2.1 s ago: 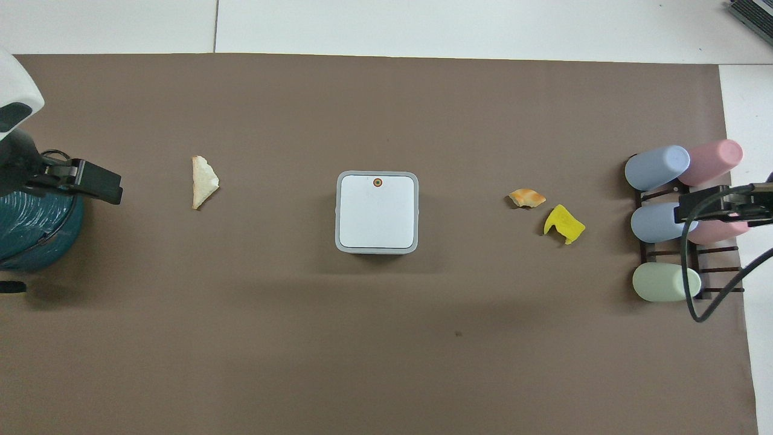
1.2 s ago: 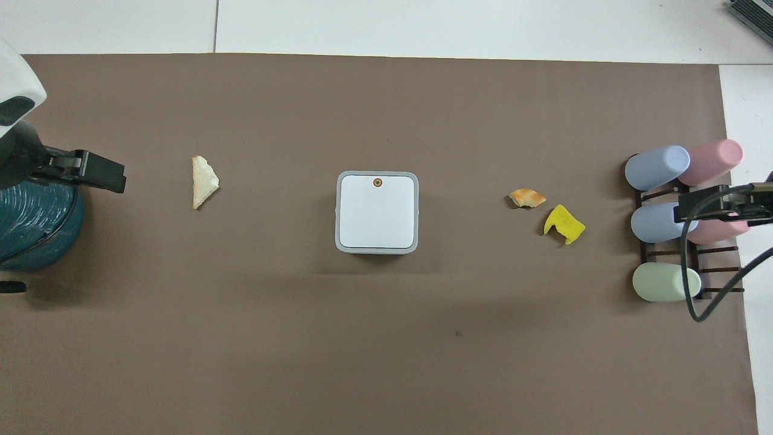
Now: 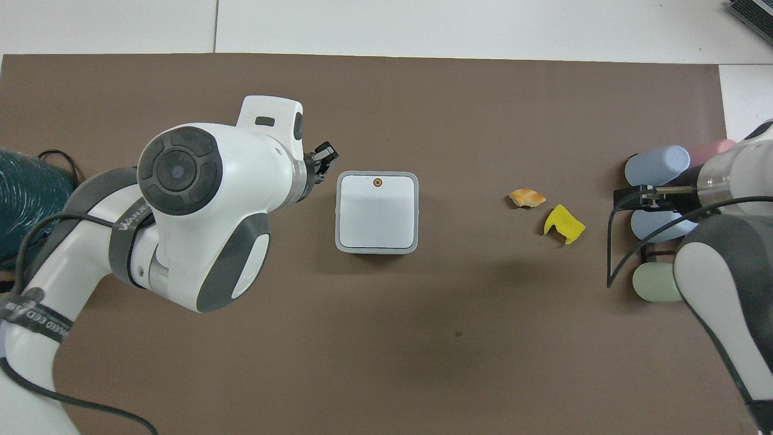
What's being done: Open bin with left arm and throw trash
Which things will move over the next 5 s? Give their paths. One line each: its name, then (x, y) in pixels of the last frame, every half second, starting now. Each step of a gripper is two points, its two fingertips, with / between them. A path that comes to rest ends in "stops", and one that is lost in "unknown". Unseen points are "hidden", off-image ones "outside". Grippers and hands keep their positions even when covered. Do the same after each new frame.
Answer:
white bin lid: (377, 211) (377, 211) (377, 211) (377, 225) (377, 244) stops
yellow peel scrap: (564, 224) (564, 224) (564, 224) (564, 224) (562, 219) (559, 207) (552, 184) (500, 159) (398, 171) (378, 186) (374, 206)
robot's left gripper: (317, 174)/(316, 175) (347, 165)/(346, 165) (374, 179)/(374, 180) (376, 181)/(376, 181) (307, 158)/(305, 159) (237, 141)/(203, 154) (203, 146)/(154, 152) (221, 174)/(177, 175) (227, 181)/(185, 182) (226, 185)/(193, 186) (212, 182)/(208, 182)
robot's right gripper: (674, 206)/(619, 204) (611, 211)/(565, 214) (592, 217)/(551, 222) (586, 218)/(546, 223) (579, 226)/(547, 231) (564, 227)/(561, 228) (554, 210)/(551, 210) (502, 185)/(499, 185) (391, 202)/(389, 201) (375, 213)/(373, 212) (377, 223)/(369, 220)

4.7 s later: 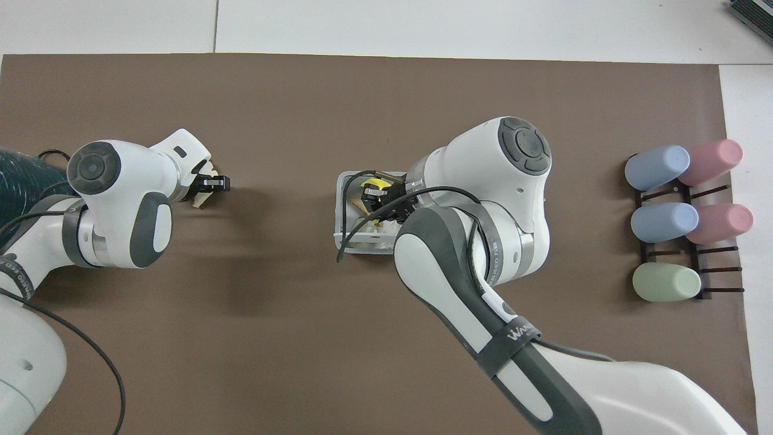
white bread wedge: (204, 181) (201, 169) (228, 151) hidden hidden hidden hidden (371, 210) stops
yellow peel scrap: (377, 188) (372, 216) (362, 217) (360, 217) (360, 217) hidden hidden hidden (355, 221) stops
orange-brown crust piece: hidden (527, 198) hidden (527, 198) (527, 198) (527, 198) (527, 198) (521, 197) (522, 182) (486, 170) (418, 182)
robot's left gripper: (219, 184)/(199, 185) (210, 175)/(206, 175) (234, 154)/(230, 154) (311, 165)/(306, 166) (376, 200)/(371, 201) (380, 216)/(376, 216) (384, 216)/(374, 217) (400, 201)/(356, 207) (352, 171)/(301, 180) (199, 147)/(138, 152) (125, 158)/(57, 160)
robot's right gripper: (376, 216)/(374, 215) (383, 225)/(363, 217) (405, 214)/(361, 200) (507, 173)/(458, 165) (548, 189)/(503, 194) (552, 189)/(515, 208) (549, 191)/(520, 219) (534, 202)/(522, 213) (530, 196)/(528, 197) (491, 188)/(489, 188) (412, 205)/(410, 205)

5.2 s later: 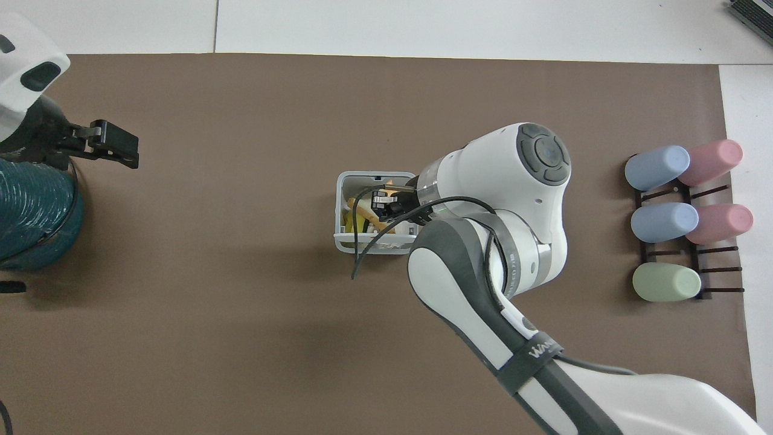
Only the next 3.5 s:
orange-brown crust piece: (390, 191) (383, 193) (373, 187) hidden (397, 196) stops
robot's left gripper: (132, 160)/(66, 161) (138, 165)/(73, 166) (143, 174)/(79, 175) (143, 173)/(80, 175) (141, 173)/(77, 174) (139, 173)/(76, 173) (139, 173)/(75, 174) (132, 183)/(66, 184)
robot's right gripper: (384, 216)/(382, 216) (382, 217)/(379, 216) (394, 216)/(363, 209) (401, 215)/(358, 206) (430, 190)/(383, 185) (568, 156)/(514, 149) (709, 188)/(645, 183) (765, 211)/(696, 208)

